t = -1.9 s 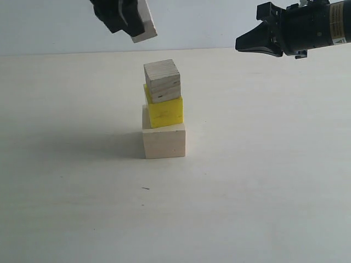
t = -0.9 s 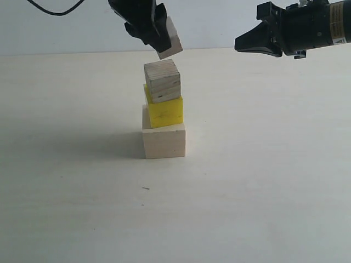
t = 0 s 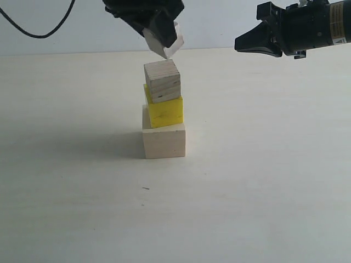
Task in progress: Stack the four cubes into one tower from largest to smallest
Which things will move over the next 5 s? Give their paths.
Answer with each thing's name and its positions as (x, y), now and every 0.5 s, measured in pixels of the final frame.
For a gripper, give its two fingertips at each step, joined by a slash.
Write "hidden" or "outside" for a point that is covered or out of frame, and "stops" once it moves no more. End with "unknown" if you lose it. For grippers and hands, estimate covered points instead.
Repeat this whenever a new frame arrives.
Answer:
small pale wooden cube: (163, 40) (157, 30) (162, 30) (167, 31) (166, 37) (162, 47) (159, 54) stops
robot's left gripper: (151, 34)/(174, 43) (145, 34)/(176, 27) (150, 34)/(183, 23) (156, 36)/(187, 25) (155, 37)/(186, 28) (135, 47)/(166, 40) (146, 62)/(176, 53) stops

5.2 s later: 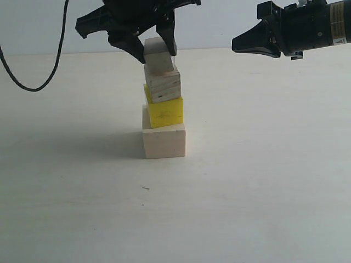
robot's left gripper: (146, 61)/(177, 53) (144, 67)/(182, 58) (139, 48)/(179, 37) (142, 1)/(143, 0) (106, 77)/(107, 77) (73, 98)/(74, 98) (82, 100)/(82, 100) (84, 103)/(84, 103) stops
robot's right gripper: (231, 46)/(231, 46) (230, 46)/(231, 46) (230, 46)/(231, 46) (223, 47)/(223, 47) (201, 79)/(201, 79) (198, 109)/(198, 110) (191, 111)/(191, 111) (188, 111)/(188, 111) (181, 114)/(181, 114) stops

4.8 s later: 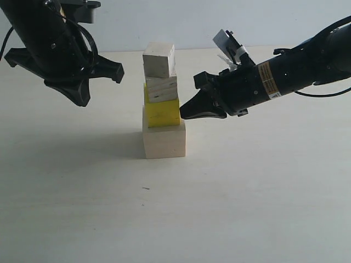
small pale wooden cube: (159, 60) (159, 60) (159, 60) (159, 60) (159, 60) (159, 60) (159, 60) (157, 60) (155, 61) (153, 61) (151, 61)
medium wood-grain cube: (160, 82) (160, 82) (160, 82) (160, 82) (160, 82) (160, 82) (160, 82) (158, 82) (156, 82) (154, 83) (153, 83)
robot's left gripper: (84, 103)/(85, 103) (84, 103)/(85, 103) (83, 106)/(83, 106) (85, 107)/(85, 107) (86, 107)/(86, 107) (86, 107)/(86, 107) (87, 107)/(87, 108) (86, 108)/(87, 108) stops
robot's right gripper: (179, 115)/(179, 115) (179, 115)/(179, 115) (181, 105)/(181, 105) (180, 95)/(180, 95) (179, 92)/(179, 92) (177, 90)/(177, 90) (175, 91)/(176, 91) (175, 92)/(175, 93) (177, 88)/(177, 89) (174, 89)/(174, 89) (168, 95)/(168, 95)

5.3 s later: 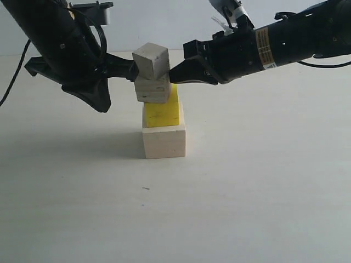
small pale wooden cube: (151, 61) (151, 61) (152, 61) (153, 62) (155, 62) (157, 62) stops
medium wood-grain cube: (153, 83) (153, 83) (153, 83) (155, 83) (157, 83) stops
robot's left gripper: (106, 110)/(107, 110) (120, 88)/(120, 88) (129, 79)/(129, 79) (136, 83)/(136, 83) (138, 93)/(139, 93) (142, 89)/(143, 88) (144, 85)/(145, 84) (144, 81)/(144, 81) (143, 82)/(144, 82) (133, 78)/(133, 78) (129, 71)/(130, 71)
robot's right gripper: (167, 79)/(167, 79) (172, 79)/(172, 79) (173, 79)/(173, 79) (175, 78)/(175, 78) (175, 78)/(175, 78) (174, 78)/(174, 78) (173, 79)/(173, 79) (173, 79)/(173, 79) (173, 79)/(173, 79) (174, 78)/(174, 78) (190, 54)/(190, 54)

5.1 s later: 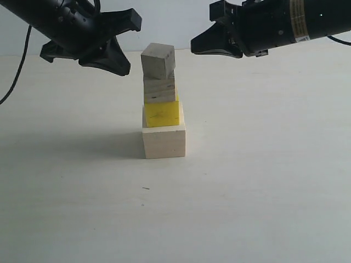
robot's left gripper: (128, 72)/(129, 72) (126, 72)/(126, 72) (125, 72)/(125, 72) (125, 72)/(125, 72) (125, 72)/(125, 72) (125, 72)/(125, 72) (126, 69)/(126, 69) (137, 62)/(137, 62) (139, 64)/(140, 64) (106, 46)/(106, 46) (27, 58)/(28, 58)
robot's right gripper: (188, 48)/(188, 49) (181, 51)/(181, 51) (175, 61)/(175, 61) (177, 60)/(177, 60) (174, 58)/(174, 59) (173, 55)/(173, 55) (167, 58)/(167, 59) (168, 59)/(168, 59) (168, 59)/(168, 59) (213, 33)/(213, 33) (290, 12)/(290, 12)

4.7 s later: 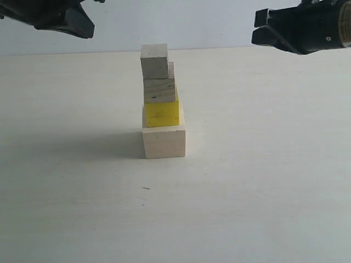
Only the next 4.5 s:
robot's left gripper: (91, 34)/(92, 34) (12, 61)/(13, 61) outside/(0, 59) outside/(0, 59) outside outside outside outside outside outside
robot's right gripper: (251, 36)/(251, 37) (290, 22)/(290, 22) (301, 1)/(301, 1) outside stops

